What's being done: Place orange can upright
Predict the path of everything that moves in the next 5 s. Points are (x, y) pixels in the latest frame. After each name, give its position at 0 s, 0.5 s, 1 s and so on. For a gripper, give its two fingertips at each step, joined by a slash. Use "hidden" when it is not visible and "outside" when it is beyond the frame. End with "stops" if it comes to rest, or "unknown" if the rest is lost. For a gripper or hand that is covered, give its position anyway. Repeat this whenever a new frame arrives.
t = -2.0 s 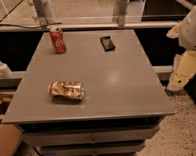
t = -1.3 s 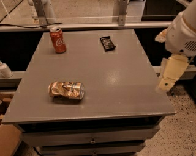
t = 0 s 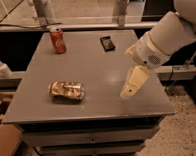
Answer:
robot gripper: (123, 97)/(126, 53) (118, 99)/(122, 54) (102, 95)/(111, 50) (83, 92)/(96, 47) (71, 95)/(86, 51) (64, 100)/(78, 58) (56, 105)/(70, 66) (57, 105)/(68, 70) (59, 106)/(67, 75) (62, 103)/(67, 79) (63, 99)/(67, 79)

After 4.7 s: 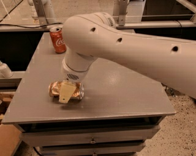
orange can: (66, 90) (66, 87) (66, 83) (68, 80) (70, 77) (69, 69) (74, 64) (79, 64) (87, 65) (100, 66) (113, 68)
robot gripper: (63, 102)/(67, 81) (63, 97)/(67, 78) (64, 92)/(67, 76) (64, 90)/(69, 74) (65, 85)/(72, 70) (63, 76)/(71, 61) (69, 72)/(76, 58) (74, 73)/(81, 58) (83, 74)/(90, 59) (96, 74)/(104, 60) (108, 76)/(116, 62)

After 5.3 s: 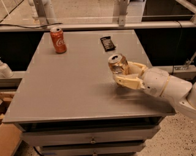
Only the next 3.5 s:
orange can: (119, 69) (125, 74) (131, 77) (131, 77) (131, 77) (133, 76) (137, 78) (137, 78)
robot gripper: (115, 77)/(123, 64) (120, 82)/(130, 68) (125, 85)/(135, 72) (124, 85)/(135, 72) (124, 84)/(135, 71) (126, 87)/(139, 72) (130, 99)/(149, 74) (134, 107)/(156, 75)

